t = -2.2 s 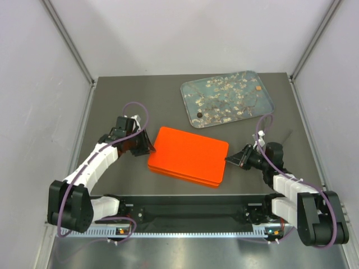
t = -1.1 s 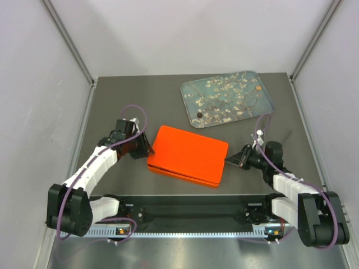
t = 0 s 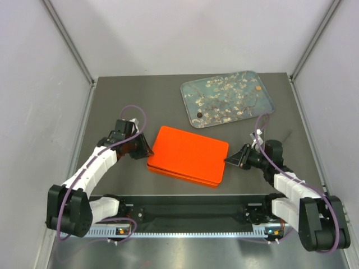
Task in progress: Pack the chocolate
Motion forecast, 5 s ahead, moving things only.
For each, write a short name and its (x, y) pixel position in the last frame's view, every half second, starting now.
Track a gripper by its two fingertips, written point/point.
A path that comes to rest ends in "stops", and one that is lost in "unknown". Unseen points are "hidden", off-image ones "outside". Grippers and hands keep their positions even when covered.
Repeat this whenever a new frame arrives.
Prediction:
robot's left gripper: (150, 155)/(153, 154) (147, 156)/(150, 155) (142, 157)/(151, 153) (146, 158)/(153, 154) (144, 158)/(153, 153) (144, 158)/(154, 153) (144, 159)/(154, 154) (148, 160)/(155, 156) (148, 160)/(157, 155) (148, 158)/(157, 154) (150, 152)/(157, 150)

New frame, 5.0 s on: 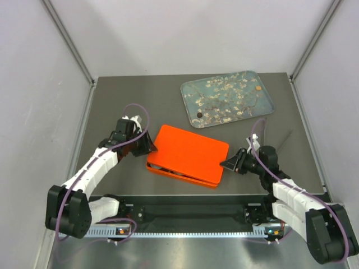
robot's left gripper: (150, 152)/(157, 150) (151, 151)/(155, 149) (149, 152)/(152, 151) (146, 157)/(150, 156) (146, 156)/(151, 154) (148, 153)/(153, 151) (149, 151)/(153, 149) (148, 151)/(155, 148) (151, 147)/(157, 145) (156, 145)/(161, 142) (159, 141)/(165, 139)

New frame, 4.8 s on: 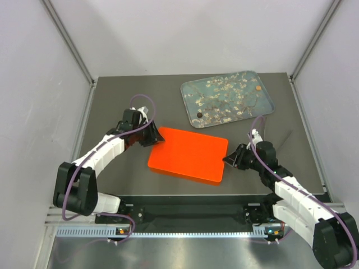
robot's left gripper: (158, 142)/(164, 140) (152, 133)/(161, 130) (156, 129)/(163, 127) (166, 135)/(172, 132) (163, 130)/(170, 128) (153, 141)/(161, 138) (155, 154)/(161, 150) (152, 146)/(160, 143) (164, 135)/(170, 132) (149, 119)/(164, 117) (146, 134)/(160, 135)
robot's right gripper: (224, 159)/(226, 160) (225, 157)/(229, 158) (224, 144)/(225, 144) (217, 147)/(217, 147) (213, 139)/(213, 139) (211, 146)/(211, 146) (207, 146)/(207, 146) (209, 148)/(209, 148) (212, 163)/(212, 163) (229, 136)/(244, 133) (248, 139)/(268, 139)

